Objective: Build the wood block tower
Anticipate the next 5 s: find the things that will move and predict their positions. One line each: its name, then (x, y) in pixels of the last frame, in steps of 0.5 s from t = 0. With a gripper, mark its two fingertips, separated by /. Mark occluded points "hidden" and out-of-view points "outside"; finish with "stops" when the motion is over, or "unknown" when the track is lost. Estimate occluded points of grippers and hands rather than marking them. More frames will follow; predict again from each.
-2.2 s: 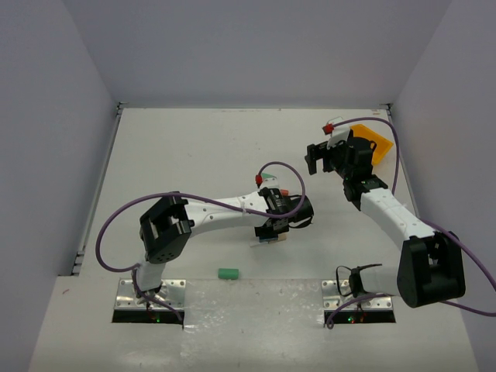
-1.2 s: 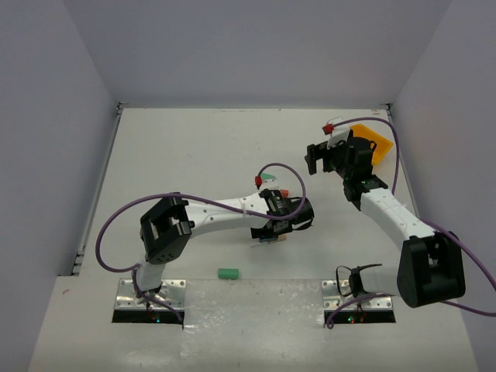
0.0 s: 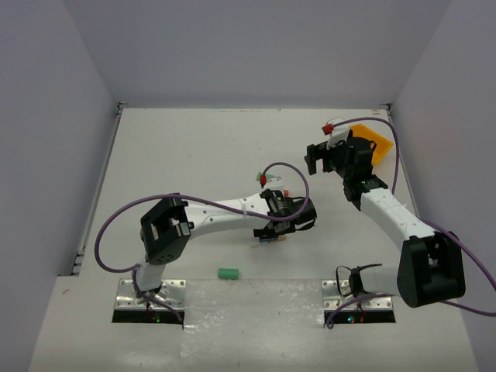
green rectangular block: (267, 177) hidden hidden hidden hidden (267, 177) (274, 179) (274, 210) (269, 224) (269, 228) (269, 229)
robot's left gripper: (263, 230)/(281, 228) (250, 194)/(279, 188) (186, 154)/(211, 139) (180, 171)/(204, 160) (177, 174)/(202, 163) (178, 178)/(203, 168) (180, 191)/(204, 182) (179, 181)/(205, 174) (182, 183)/(208, 177) stops
robot's right gripper: (306, 156)/(330, 147) (304, 157)/(328, 148) (285, 139)/(303, 125) (265, 190)/(273, 170) (266, 187)/(275, 168) (262, 179)/(263, 175) (271, 177)/(272, 171) (275, 221)/(275, 215) (268, 228)/(267, 222) stops

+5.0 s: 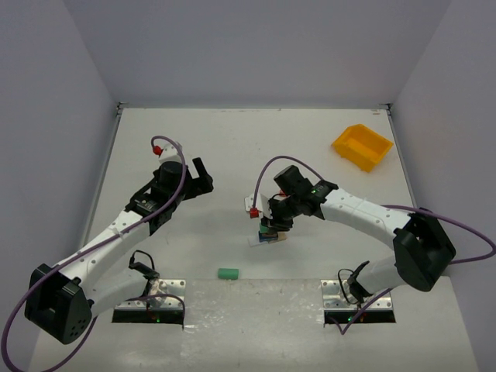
robot's left gripper: (185, 184)/(210, 179) (185, 184)/(211, 179) (186, 185)/(211, 180) (186, 185)/(211, 180) (186, 185)/(211, 180) (186, 185)/(211, 180) (186, 185)/(211, 180) (187, 180)/(212, 175) (178, 181)/(202, 170) (166, 190)/(190, 175) (166, 192)/(189, 177)
robot's right gripper: (268, 231)/(267, 225) (268, 232)/(267, 226) (268, 232)/(267, 226) (267, 233)/(267, 227) (267, 234)/(267, 227) (268, 235)/(267, 226) (270, 244)/(267, 218) (263, 230)/(262, 202) (239, 240)/(235, 210) (237, 273)/(230, 245) (233, 280)/(229, 254)

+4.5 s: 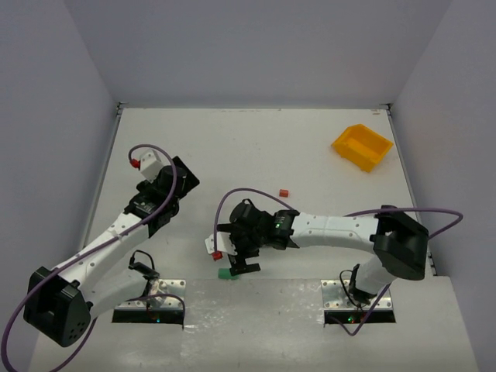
green cylinder: (228, 274) hidden hidden (227, 252) (230, 203) (237, 199) (238, 199) (238, 198) (243, 193) (253, 195) (268, 208)
robot's left gripper: (167, 190)/(190, 175) (166, 192)/(189, 177) (168, 194)/(191, 179) (181, 194)/(205, 184) (217, 192)/(234, 195) (227, 194)/(236, 198) (230, 194)/(235, 195) (233, 195)/(236, 196) (240, 186)/(244, 188) (241, 181)/(247, 183) (271, 202)/(276, 206)
robot's right gripper: (238, 271)/(231, 243) (233, 281)/(229, 254) (230, 272)/(229, 258) (231, 261)/(231, 255) (231, 209)/(233, 203) (238, 206)/(241, 200) (238, 207)/(241, 201) (238, 208)/(241, 199) (245, 202)/(255, 177) (283, 172)/(298, 148) (304, 156)/(325, 141)

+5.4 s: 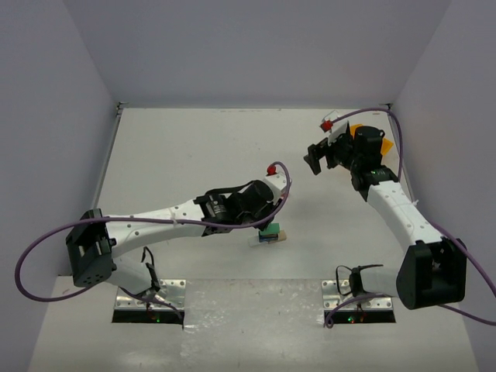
robot's left gripper: (267, 212)/(272, 216) (273, 217)/(277, 221) (274, 214)/(278, 219) (274, 213)/(278, 218) (273, 215)/(277, 220) (272, 215)/(277, 220) (272, 216)/(277, 221) (272, 216)/(277, 221) (271, 214)/(279, 223) (266, 208)/(285, 230) (257, 183)/(284, 200)

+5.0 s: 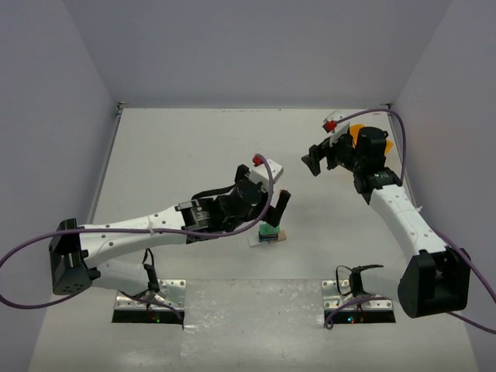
small red block: (284, 193) (284, 193) (284, 193) (284, 193) (284, 193) hidden (305, 174) (320, 200) (325, 214) (321, 210) (317, 205)
robot's left gripper: (259, 186)/(285, 204) (209, 152)/(237, 146) (200, 160)/(226, 153) (203, 167)/(229, 164) (202, 169)/(228, 166) stops
robot's right gripper: (303, 156)/(324, 142) (300, 138)/(322, 133) (292, 158)/(315, 163) (273, 191)/(296, 193) (278, 191)/(294, 192) (283, 192)/(289, 192) (289, 175)/(295, 173) (321, 205)/(327, 202) (323, 218)/(328, 214) (314, 207)/(319, 204) (305, 204)/(323, 197)

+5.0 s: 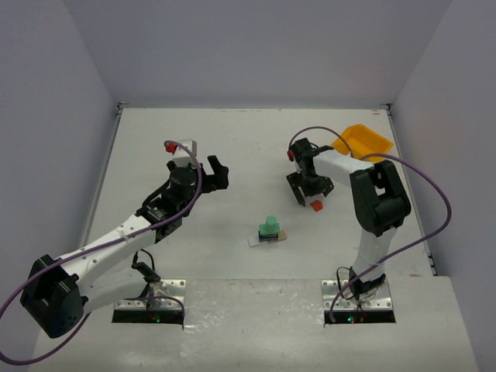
small red block: (317, 205) (317, 205) (317, 205) (317, 206) (305, 191) (278, 160) (274, 157) hidden hidden hidden hidden
robot's left gripper: (200, 169)/(226, 168) (199, 169)/(226, 168) (199, 169)/(226, 168) (199, 169)/(226, 168) (199, 169)/(226, 168) (196, 169)/(223, 167) (186, 174)/(213, 170) (181, 181)/(209, 176) stops
robot's right gripper: (304, 204)/(323, 197) (307, 204)/(321, 200) (311, 205)/(322, 202) (313, 205)/(320, 203) (312, 201)/(318, 200) (282, 156)/(287, 152) (281, 178)/(282, 171) (282, 204)/(281, 197) (272, 218)/(271, 211) stops

